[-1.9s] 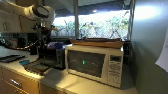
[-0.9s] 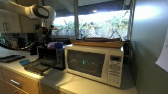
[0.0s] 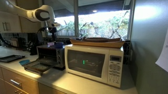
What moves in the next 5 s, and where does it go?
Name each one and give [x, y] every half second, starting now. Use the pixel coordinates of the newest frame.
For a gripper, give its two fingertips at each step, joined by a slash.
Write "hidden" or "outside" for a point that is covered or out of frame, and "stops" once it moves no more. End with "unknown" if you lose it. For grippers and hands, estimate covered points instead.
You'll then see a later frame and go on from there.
dark blue cup: [59, 45] [59, 45] [59, 45] [59, 45] [59, 45] [59, 45] [58, 45] [55, 41] [54, 40] [53, 39] [52, 38]
gripper: [56, 44]/[56, 42] [57, 46]/[57, 43] [59, 46]/[58, 43] [59, 46]/[58, 44] [59, 47]/[59, 46] [60, 47]/[59, 47] [60, 46]/[60, 46] [57, 42]/[57, 42] [54, 39]/[54, 39] [55, 39]/[55, 39] [55, 37]/[55, 37]

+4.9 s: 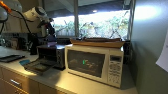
gripper: [55, 37]/[55, 37] [55, 35]/[55, 36] [56, 35]/[56, 36] [57, 35]/[57, 36] [57, 35]/[57, 35] [58, 34]/[58, 34] [57, 34]/[57, 34] [56, 34]/[56, 34] stops

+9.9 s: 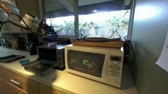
dark blue cup: [54, 36] [56, 37] [57, 38] [57, 39] [58, 40] [59, 41] [60, 42] [61, 44] stops
gripper: [57, 33]/[57, 34] [60, 34]/[59, 35] [60, 37]/[60, 37] [60, 38]/[60, 38] [60, 39]/[60, 40] [60, 41]/[60, 41] [62, 43]/[62, 43] [62, 45]/[62, 45] stops

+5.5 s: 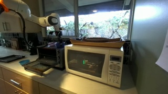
light purple bowl: [52, 44] [52, 44] [52, 44] [52, 44] [52, 44] [52, 44] [52, 44] [52, 44] [52, 43] [49, 43] [42, 44]
gripper: [62, 46]/[62, 46] [61, 44]/[61, 43] [55, 42]/[55, 40] [53, 42]/[53, 40] [53, 42]/[53, 40] [53, 43]/[53, 41] [52, 45]/[52, 43] [52, 45]/[52, 45] [52, 44]/[52, 44] [50, 43]/[50, 43] [43, 45]/[43, 45]

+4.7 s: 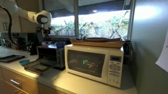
light purple bowl: [47, 43] [38, 46] [32, 50] [37, 53] [42, 54] [44, 54] [45, 53] [47, 53] [48, 53] stops
gripper: [47, 44]/[47, 44] [40, 46]/[40, 46] [35, 52]/[35, 52] [37, 55]/[37, 55] [41, 56]/[41, 55] [42, 55]/[43, 55] [43, 55]/[43, 54] [45, 54]/[45, 54] stops

